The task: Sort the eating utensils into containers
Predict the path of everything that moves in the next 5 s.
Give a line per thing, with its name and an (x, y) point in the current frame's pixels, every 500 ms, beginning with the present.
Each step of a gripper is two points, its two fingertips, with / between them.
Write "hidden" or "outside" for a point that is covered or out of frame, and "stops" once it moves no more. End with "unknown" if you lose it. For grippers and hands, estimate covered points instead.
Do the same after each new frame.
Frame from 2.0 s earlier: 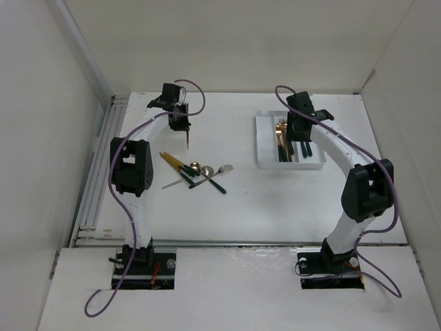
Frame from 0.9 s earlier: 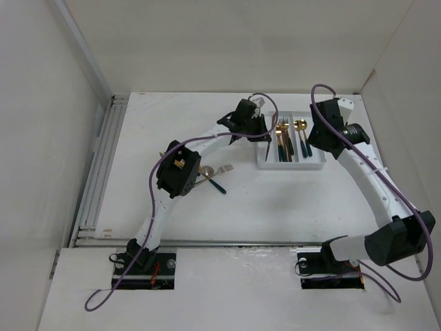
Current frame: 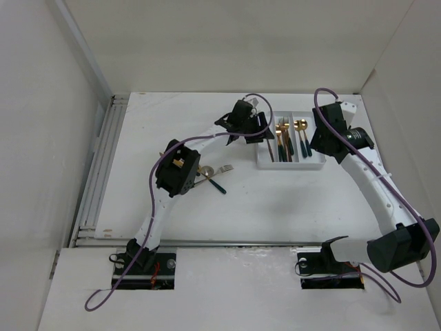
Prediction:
gold spoon with green handle: (208, 177) (208, 177) (208, 177) (208, 178) (209, 175) (210, 157) (221, 150) (232, 156) (239, 154) (241, 154) (243, 161)
silver spoon: (189, 179) (189, 179) (189, 179) (189, 179) (190, 177) (194, 166) (203, 159) (212, 161) (219, 159) (221, 159) (223, 161)
gold knife with green handle: (182, 164) (182, 164) (182, 164) (182, 164) (180, 164) (171, 163) stops
gold knife with green handle: (177, 169) (177, 169) (177, 169) (177, 169) (173, 170) (152, 176) (145, 177) (145, 177) hidden hidden (145, 177)
gold knife with green handle: (178, 165) (178, 165) (178, 165) (178, 165) (176, 166) (161, 166) (156, 166) (156, 166) (156, 166) hidden (156, 166)
left gripper: (262, 141)/(273, 137) (256, 122)/(266, 119) (201, 124)/(212, 118) (146, 125)/(159, 117) (120, 126)/(133, 117) (120, 126)/(134, 117) (136, 131)/(149, 124) (178, 146)/(191, 142) (204, 166)/(217, 147) (209, 167)/(222, 148) (197, 155)/(208, 132)
right gripper: (311, 145)/(329, 154) (277, 146)/(294, 152) (250, 162)/(265, 164) (224, 179)/(236, 176) (212, 183)/(221, 180) (214, 165)/(220, 163) (224, 158)/(229, 156) (234, 163)/(239, 161) (241, 162)/(245, 160) (243, 162)/(248, 160) (245, 168)/(250, 166)

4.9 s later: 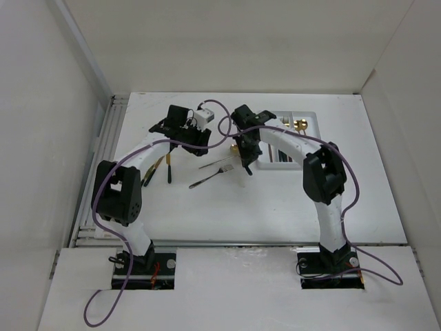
gold spoon with green handle: (242, 159) (251, 179) (252, 197) (245, 197) (250, 201) (252, 175) (259, 142) (296, 128) (309, 134) (313, 139) (314, 140)
silver spoon: (223, 159) (229, 175) (228, 194) (213, 195) (204, 195) stops
left gripper: (198, 155)/(209, 132) (194, 155)/(204, 132) (193, 154)/(203, 130) (193, 154)/(203, 129) (193, 154)/(203, 129) (193, 154)/(203, 129) (190, 152)/(200, 128) (179, 148)/(189, 129) (169, 144)/(180, 134) (167, 142)/(179, 134) (151, 136)/(167, 133)
right gripper: (244, 166)/(249, 164) (253, 185)/(258, 183) (255, 201)/(260, 199) (249, 203)/(253, 201) (253, 208)/(257, 206) (254, 183)/(259, 181) (259, 151)/(264, 150) (296, 135)/(301, 134) (309, 140)/(314, 139) (308, 136)/(321, 135) (249, 139)/(265, 142)

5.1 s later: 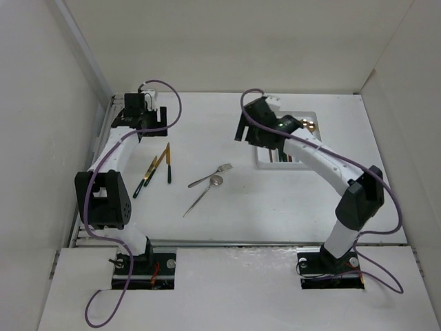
silver spoon: (204, 195) (205, 196) (205, 197) (208, 199) (221, 206) (230, 204) (256, 164) (301, 131) (307, 139) stops
left gripper: (148, 135)/(165, 133) (143, 138)/(159, 134) (138, 140)/(154, 135) (134, 143)/(149, 137) (134, 143)/(148, 137) (135, 143)/(149, 137) (149, 146)/(164, 144) (179, 156)/(194, 153) (209, 173)/(225, 158) (217, 175)/(234, 158) (217, 174)/(231, 159)
right gripper: (237, 139)/(254, 143) (225, 159)/(239, 162) (214, 179)/(225, 181) (205, 198)/(212, 198) (218, 204)/(224, 203) (227, 203)/(232, 202) (254, 163)/(259, 163) (299, 128)/(304, 128) (305, 138)/(310, 138) (303, 131)/(321, 131) (299, 117)/(317, 117)

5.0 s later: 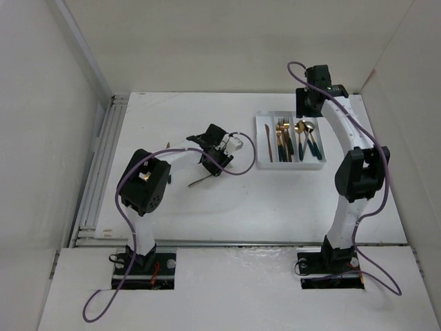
silver fork: (211, 176) (211, 170) (214, 120) (223, 109) (229, 110) (255, 121) (282, 133) (290, 140) stops
left gripper: (217, 174)/(231, 159) (215, 166)/(218, 163) (214, 116)/(218, 113) (221, 104)/(224, 101) (217, 103)/(221, 100) (188, 104)/(197, 100) (159, 104)/(173, 100) (152, 108)/(169, 104) (156, 134)/(174, 135) (159, 160)/(179, 165) (167, 167)/(178, 170)
right gripper: (298, 117)/(317, 117) (304, 110)/(322, 110) (255, 125)/(274, 129) (213, 124)/(227, 129) (219, 119)/(229, 123) (249, 126)/(257, 129) (279, 132)/(285, 134) (287, 137)/(294, 139) (283, 133)/(300, 134) (283, 123)/(301, 124) (284, 125)/(303, 125)

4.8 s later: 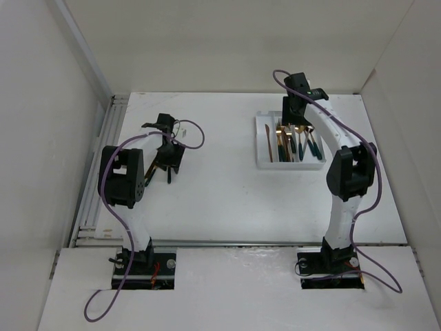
gold knife with green handle: (169, 163) (181, 158) (217, 106) (273, 119) (267, 124) (265, 134) stops
left gripper: (161, 168)/(177, 172) (177, 165)/(181, 166) (213, 116)/(217, 114) (270, 130)/(274, 127) (265, 135)/(268, 132) (258, 138)/(268, 135) (176, 122)/(189, 123) (132, 158)/(143, 162) (125, 173)/(137, 180) (127, 178)/(140, 183) (131, 182)/(143, 185)
right gripper: (284, 124)/(302, 125) (285, 126)/(304, 126) (290, 122)/(309, 128) (307, 128)/(327, 136) (311, 133)/(330, 143) (311, 134)/(331, 144) (282, 137)/(300, 143) (264, 136)/(281, 139) stops

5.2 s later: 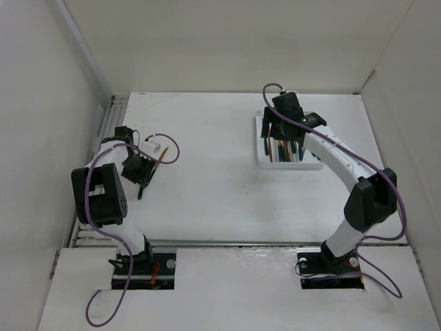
gold knife with green handle: (145, 177) (146, 175) (147, 173) (164, 123) (218, 91) (266, 110) (266, 131) (270, 137) stops
left gripper: (132, 181)/(145, 185) (135, 184)/(144, 186) (138, 183)/(143, 184) (158, 138)/(163, 138) (214, 110)/(218, 108) (262, 125)/(266, 123) (262, 142)/(267, 139) (264, 133)/(274, 132) (164, 131)/(179, 134) (144, 165)/(162, 174) (151, 171)/(156, 172)
right gripper: (263, 137)/(279, 139) (264, 137)/(280, 140) (265, 138)/(281, 141) (272, 134)/(289, 138) (294, 128)/(309, 136) (315, 127)/(329, 136) (322, 132)/(335, 138) (322, 131)/(335, 138) (292, 136)/(307, 143) (276, 143)/(292, 147) (280, 140)/(297, 146)

